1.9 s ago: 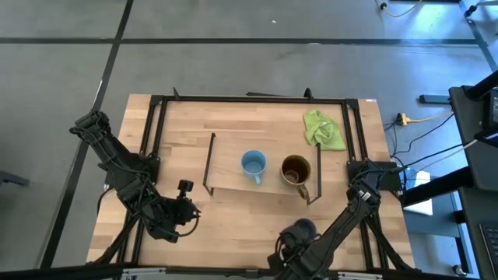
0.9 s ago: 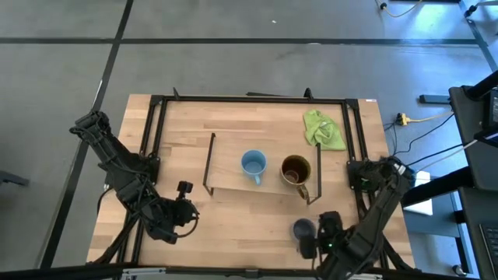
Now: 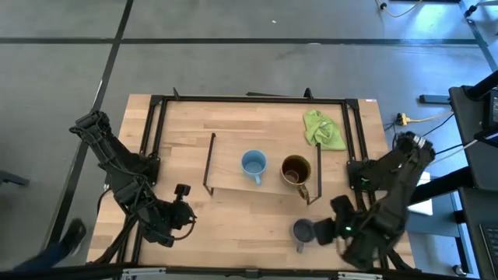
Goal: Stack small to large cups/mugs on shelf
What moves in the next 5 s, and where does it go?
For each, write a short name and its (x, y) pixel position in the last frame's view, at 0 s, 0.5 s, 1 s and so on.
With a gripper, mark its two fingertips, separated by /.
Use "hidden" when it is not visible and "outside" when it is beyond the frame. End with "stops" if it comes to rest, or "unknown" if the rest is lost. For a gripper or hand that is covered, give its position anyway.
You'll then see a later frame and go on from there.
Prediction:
gray mug: (303, 233) (303, 233) (303, 233) (303, 233) (304, 236) (303, 240) (293, 243) (272, 243) (254, 243) (250, 242) (248, 242)
robot's right gripper: (320, 225)/(324, 224) (318, 231)/(322, 231) (316, 230)/(324, 229) (311, 237)/(319, 235) (311, 237)/(318, 235) (313, 238)/(314, 237) (310, 239)/(311, 239) (288, 244)/(288, 243) (266, 240)/(267, 240) (261, 239)/(262, 238) (259, 238)/(261, 238)

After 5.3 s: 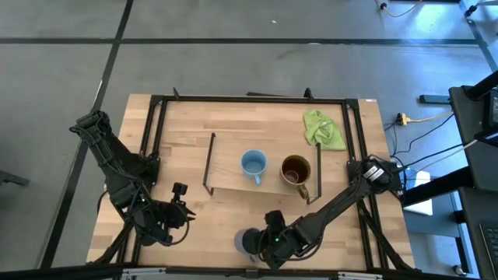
robot's left gripper: (195, 215)/(195, 218) (195, 215)/(195, 218) (196, 215)/(195, 218) (201, 213)/(200, 216) (209, 225)/(209, 228) (218, 239)/(217, 242) (223, 245)/(222, 247) (225, 236)/(223, 239) (228, 189)/(227, 190) (233, 158)/(233, 160) (241, 154)/(240, 155)
robot's right gripper: (259, 239)/(261, 238) (258, 239)/(261, 238) (256, 239)/(259, 238) (248, 225)/(251, 223) (271, 200)/(274, 197) (281, 203)/(284, 200) (284, 213)/(287, 210) (284, 212)/(287, 209) (283, 209)/(286, 206) stops

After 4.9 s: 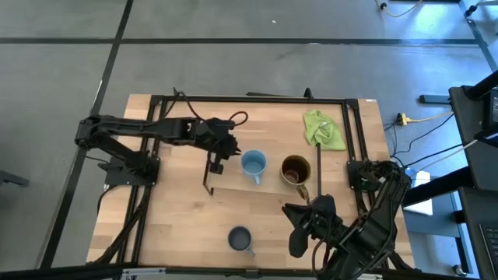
gray mug: (240, 239) (240, 239) (240, 239) (240, 239) (240, 239) (240, 239) (240, 239) (240, 239) (240, 239) (237, 236) (228, 214)
robot's left gripper: (240, 153)/(240, 155) (245, 161)/(244, 162) (247, 162)/(246, 163) (224, 174)/(224, 176) (209, 220)/(206, 224) (219, 246)/(214, 250) (231, 250)/(226, 254) (234, 248)/(229, 252) (234, 246)/(230, 250) (232, 244)/(232, 244) (221, 235)/(221, 235)
robot's right gripper: (282, 208)/(285, 205) (281, 206)/(284, 203) (280, 205)/(283, 202) (281, 211)/(284, 208) (282, 215)/(286, 212) (288, 229)/(294, 222) stops

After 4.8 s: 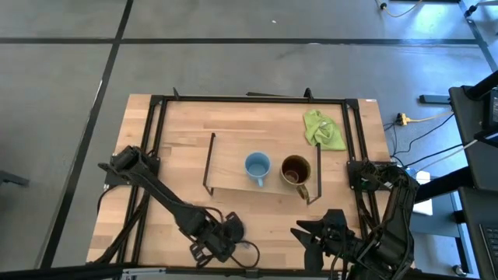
gray mug: (233, 231) (220, 187) (223, 173) (222, 172) (221, 171) stops
robot's left gripper: (225, 240)/(225, 240) (209, 199)/(209, 199) (213, 184)/(213, 184) (210, 178)/(210, 178) (209, 180)/(209, 180) (213, 178)/(212, 178) (212, 178)/(211, 179) (212, 171)/(210, 173) (204, 167)/(202, 170) (200, 165)/(199, 168) (199, 161)/(198, 164)
robot's right gripper: (291, 230)/(297, 223) (291, 230)/(297, 223) (291, 229)/(296, 221) (289, 224)/(295, 216) (288, 223)/(294, 215) (288, 222)/(294, 215) (288, 222)/(294, 215) (287, 222)/(293, 214) (246, 213)/(250, 207) (240, 196)/(240, 196) (234, 183)/(234, 183)

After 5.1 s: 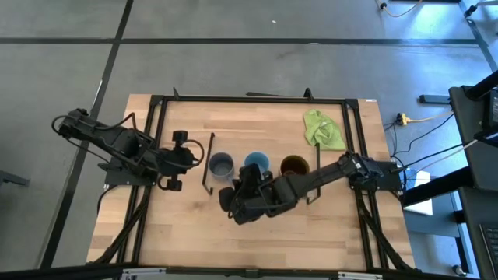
robot's left gripper: (198, 161)/(198, 164) (198, 162)/(198, 164) (198, 165)/(198, 167) (197, 170)/(196, 173) (196, 173)/(195, 176) (200, 173)/(200, 176) (203, 162)/(203, 165) (207, 161)/(207, 163) stops
robot's right gripper: (233, 182)/(233, 182) (233, 183)/(233, 183) (227, 202)/(227, 202) (224, 197)/(225, 196) (226, 185)/(226, 184) (235, 178)/(235, 177) (236, 188)/(236, 188) (233, 185)/(233, 185) (232, 184)/(232, 184) stops

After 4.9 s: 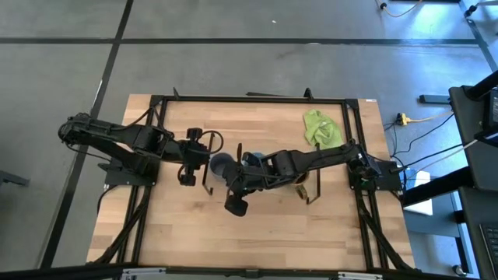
robot's right gripper: (227, 186)/(227, 186) (233, 182)/(233, 182) (235, 180)/(235, 180) (237, 180)/(237, 180) (234, 183)/(234, 183) (231, 181)/(231, 181) (229, 177)/(230, 177) stops

